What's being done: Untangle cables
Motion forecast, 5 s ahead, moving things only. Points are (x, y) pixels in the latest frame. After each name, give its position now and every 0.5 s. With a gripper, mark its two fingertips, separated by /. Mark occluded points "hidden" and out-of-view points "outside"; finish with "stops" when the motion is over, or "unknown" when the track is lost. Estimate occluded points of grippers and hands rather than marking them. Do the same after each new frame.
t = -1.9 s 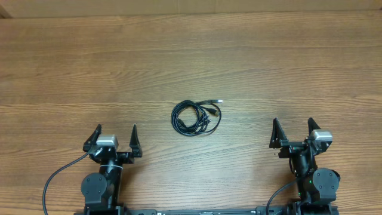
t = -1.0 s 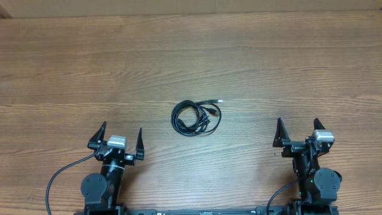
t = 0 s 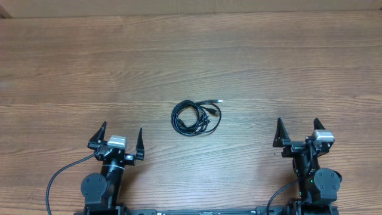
robot's left gripper: (107, 123)/(140, 129) (107, 123)/(140, 129) (108, 124)/(140, 129) (105, 124)/(137, 127) (110, 127)/(142, 129) (110, 124)/(142, 126) (134, 103)/(163, 108) (155, 106)/(182, 111) (164, 111)/(181, 116) (174, 115)/(174, 115) (186, 109)/(187, 109)
robot's right gripper: (282, 119)/(315, 119) (282, 119)/(315, 119) (284, 121)/(316, 122) (289, 117)/(321, 122) (288, 109)/(321, 115) (282, 99)/(314, 103) (250, 113)/(279, 108) (233, 107)/(261, 100) (230, 100)/(258, 95) (228, 101)/(255, 99) (206, 105)/(225, 102)

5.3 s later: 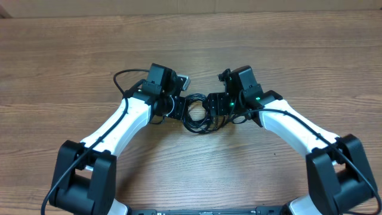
tangled black cables: (201, 114) (205, 110) (214, 102) (211, 94) (197, 90) (194, 94) (194, 94) (194, 94) (200, 97) (193, 105) (183, 110)
robot's left gripper: (187, 109)/(187, 109) (188, 107)/(188, 107) (183, 112)/(183, 112) (150, 97)/(150, 97) (140, 94)/(140, 94) (143, 70)/(165, 71) (178, 88)/(195, 91) (178, 97)/(192, 99) (186, 100)/(186, 100) (189, 84)/(189, 84) (171, 91)/(172, 91)
robot's right gripper: (206, 105)/(224, 102) (208, 104)/(219, 104) (221, 107)/(221, 107) (260, 69)/(260, 69) (248, 70)/(267, 73) (239, 72)/(267, 74) (239, 76)/(268, 78) (239, 77)/(269, 79) (239, 78)/(269, 80) (231, 78)/(259, 80) (221, 93)/(248, 94)

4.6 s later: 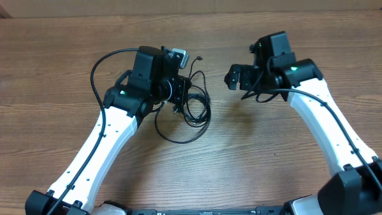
tangled black cables: (192, 106) (181, 111) (170, 115) (170, 115) (171, 116) (188, 91) (182, 96) (184, 100) (190, 102) (188, 100) (191, 97)
robot's left gripper: (190, 84)/(190, 84) (162, 101)/(162, 101) (133, 85)/(155, 85) (159, 103)/(175, 104) (171, 113)/(176, 113) (191, 74)/(191, 74) (180, 83)/(180, 83) (177, 86)/(177, 86) (193, 89)/(193, 89) (178, 81)/(179, 81) (181, 78)/(181, 78)
robot's right gripper: (227, 81)/(255, 83) (222, 93)/(249, 95) (236, 95)/(265, 97) (236, 95)/(265, 96) (236, 95)/(264, 97) (222, 91)/(248, 92) (214, 89)/(234, 91) (213, 97)/(233, 93) (208, 92)/(213, 90) (217, 88)/(217, 88) (245, 79)/(252, 80)

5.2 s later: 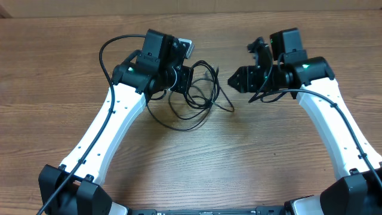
tangled black cables: (196, 97) (192, 100) (183, 106) (182, 105) (182, 105) (182, 105) (182, 105) (182, 105) (182, 105) (183, 106) (201, 80)
robot's left gripper: (190, 77)/(190, 77) (177, 81)/(178, 81) (140, 99)/(162, 100) (121, 106)/(151, 99) (117, 117)/(148, 110) (113, 117)/(145, 110) (114, 120)/(145, 113) stops
robot's right gripper: (231, 82)/(244, 81) (229, 89)/(248, 86) (227, 88)/(251, 82) (205, 95)/(228, 87) (204, 95)/(228, 85) (205, 89)/(229, 79) (183, 93)/(206, 79) (185, 96)/(200, 88) (190, 99)/(200, 96) (200, 100)/(200, 100) (233, 20)/(233, 20)

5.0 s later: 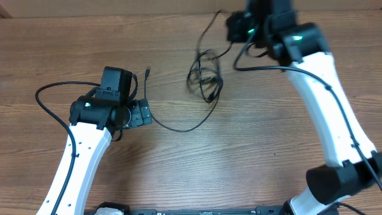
tangled black cables: (201, 80) (212, 79) (214, 79) (213, 91) (213, 91) (213, 91) (213, 91) (213, 91) (213, 91) (212, 88) (215, 85)
robot's right gripper: (233, 20)/(233, 20) outside outside (314, 8)/(322, 9) (243, 35)/(261, 37) (209, 39)/(228, 45) (195, 50)/(212, 58) (196, 53)/(210, 64) (200, 62)/(200, 62) (212, 34)/(212, 34) outside

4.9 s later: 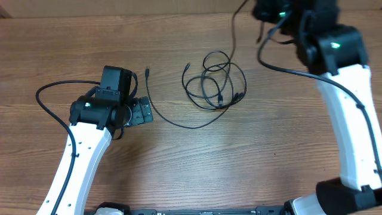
tangled black cables: (211, 85) (229, 84) (242, 87) (240, 88) (240, 88) (240, 88) (240, 88) (240, 89) (238, 89) (235, 89) (232, 90)
robot's right gripper: outside (369, 10)/(369, 10) outside (321, 41)/(343, 51) (255, 66)/(278, 64) (239, 82)/(254, 77) (241, 88)/(252, 85) (247, 92)/(247, 92) (252, 49)/(252, 49) (314, 29)/(314, 29) (267, 55)/(290, 57)

